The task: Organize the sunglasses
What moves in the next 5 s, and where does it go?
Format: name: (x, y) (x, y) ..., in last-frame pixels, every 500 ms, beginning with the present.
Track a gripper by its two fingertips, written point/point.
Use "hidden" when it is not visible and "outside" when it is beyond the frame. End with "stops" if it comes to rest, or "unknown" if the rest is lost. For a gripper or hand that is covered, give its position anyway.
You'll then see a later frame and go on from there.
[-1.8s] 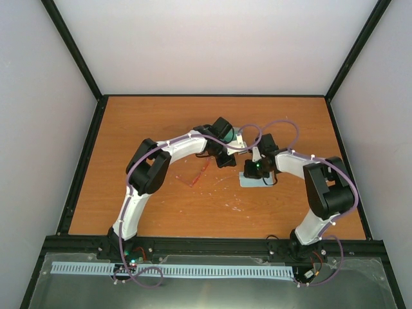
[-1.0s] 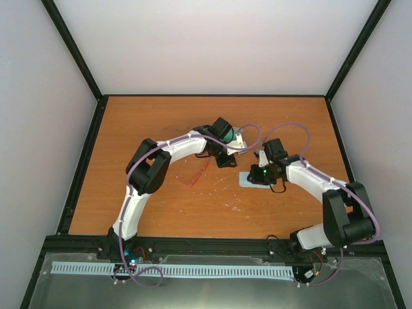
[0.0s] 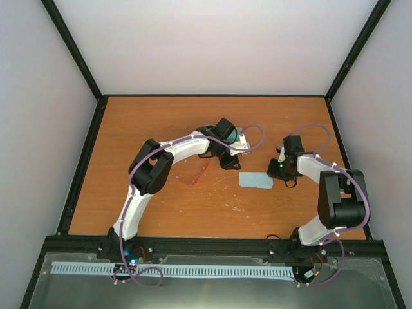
light blue cleaning cloth: (256, 180) (256, 180) (256, 180) (256, 180) (256, 180) (256, 180) (250, 173) (242, 164) (233, 156) (224, 147) (222, 143)
robot's left gripper: (238, 163)/(240, 169) (238, 162)/(240, 170) (239, 163)/(242, 172) (242, 170)/(243, 176) (242, 173)/(243, 175) (242, 173)/(242, 173) (235, 166)/(235, 166) (227, 158)/(227, 158) (218, 151)/(218, 151) (208, 141)/(208, 141) (209, 135)/(209, 135)
robot's right gripper: (268, 173)/(275, 175) (268, 173)/(272, 173) (270, 174)/(270, 174) (270, 174)/(270, 174) (271, 174)/(271, 174) (270, 174)/(270, 174) (265, 166)/(265, 166) (256, 157)/(256, 157) (248, 149)/(248, 149) (238, 141)/(238, 141) (238, 138)/(238, 138)

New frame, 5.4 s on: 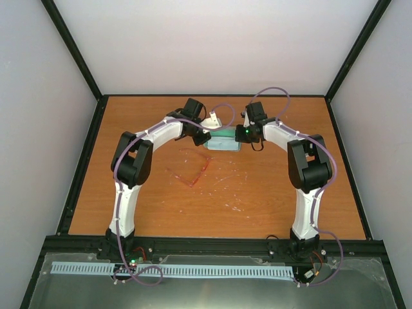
robot's left gripper: (209, 137)/(209, 137) (209, 134)/(209, 135) (209, 133)/(209, 134) (209, 132)/(210, 132) (208, 134)/(209, 137) (205, 130)/(211, 141) (204, 136)/(208, 144) (200, 126)/(208, 138) (162, 117)/(173, 125) (149, 117)/(161, 125) (139, 120)/(152, 127)
robot's right gripper: (238, 138)/(238, 138) (237, 137)/(238, 137) (238, 136)/(238, 136) (237, 135)/(237, 135) (236, 136)/(237, 136) (234, 133)/(241, 134) (240, 135)/(241, 135) (239, 136)/(243, 137) (218, 147)/(224, 146) (197, 160)/(207, 161) (197, 173)/(208, 176)

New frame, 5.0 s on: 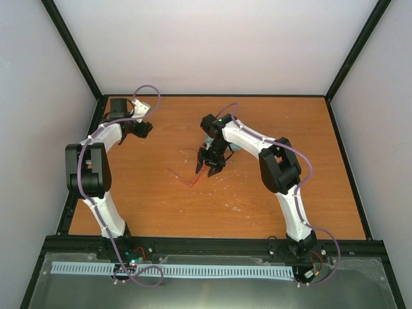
pink translucent sunglasses: (192, 168) (192, 168) (192, 169) (191, 167) (191, 135) (187, 118) (187, 110) (201, 117) (211, 97) (206, 100) (198, 111)
robot's left gripper: (139, 121)/(151, 127) (137, 122)/(149, 128) (137, 121)/(150, 127) (141, 120)/(153, 126) (163, 104)/(164, 105) (186, 96)/(187, 98) (198, 105)/(198, 107) (176, 65)/(182, 72) (196, 98)/(197, 101) (198, 104)/(198, 107) (201, 89)/(201, 99)
robot's right gripper: (196, 173)/(207, 176) (196, 173)/(201, 175) (198, 176)/(204, 177) (201, 170)/(202, 170) (197, 138)/(198, 138) (194, 122)/(195, 122) (190, 114)/(190, 114) (206, 121)/(207, 121) (214, 98)/(214, 98) (203, 104)/(203, 104) (199, 114)/(199, 115)

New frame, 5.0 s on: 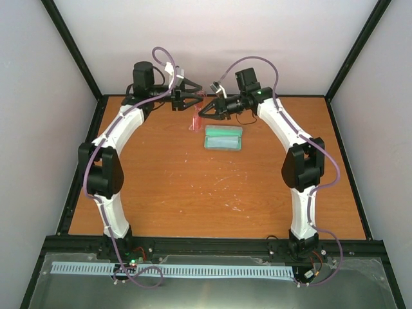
light blue cleaning cloth: (223, 142) (223, 142) (223, 142) (223, 142) (226, 143) (229, 141) (230, 140) (230, 140) (230, 142) (235, 144) (236, 144)
pink translucent sunglasses: (198, 112) (230, 115) (251, 108) (255, 110) (255, 115) (249, 123) (238, 130) (232, 136) (230, 140) (234, 143) (234, 144)
grey glasses case with green lining: (223, 138) (223, 138) (223, 138) (224, 138) (225, 139) (227, 138) (228, 138) (228, 138) (229, 140) (232, 142) (232, 142)
robot's left gripper: (201, 88)/(201, 99) (194, 88)/(196, 92) (206, 117)/(208, 120) (203, 129)/(205, 132) (208, 136)/(210, 139) (214, 143)/(216, 146) (210, 141)/(212, 144) (212, 126)/(216, 131) stops
robot's right gripper: (200, 115)/(200, 115) (230, 119)/(230, 119) (249, 110)/(249, 111) (254, 112)/(255, 112) (255, 118)/(256, 118) (247, 126)/(247, 126) (237, 138)/(237, 138) (230, 140)/(230, 140) (227, 144)/(231, 146) (230, 143)/(235, 146) (234, 139)/(239, 142)

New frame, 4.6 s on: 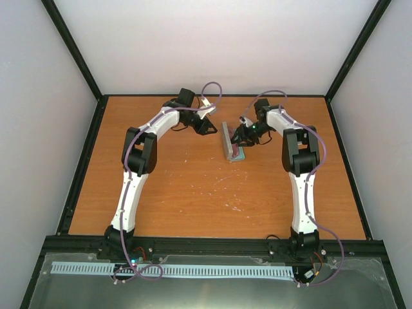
robot's left gripper: (212, 126)/(216, 131) (212, 127)/(216, 131) (213, 127)/(216, 131) (214, 125)/(217, 129) (221, 129)/(224, 134) (222, 129)/(225, 134) (225, 129)/(228, 134) (231, 135)/(234, 141) (229, 130)/(236, 142) (186, 93)/(200, 101) (155, 128)/(172, 131)
robot's right gripper: (231, 143)/(236, 145) (234, 139)/(239, 141) (249, 136)/(251, 137) (254, 137)/(254, 137) (245, 140)/(246, 140) (240, 141)/(240, 141) (240, 142)/(240, 142) (235, 147)/(236, 147) (236, 143)/(241, 145) (254, 130)/(272, 137) (260, 133)/(279, 142)

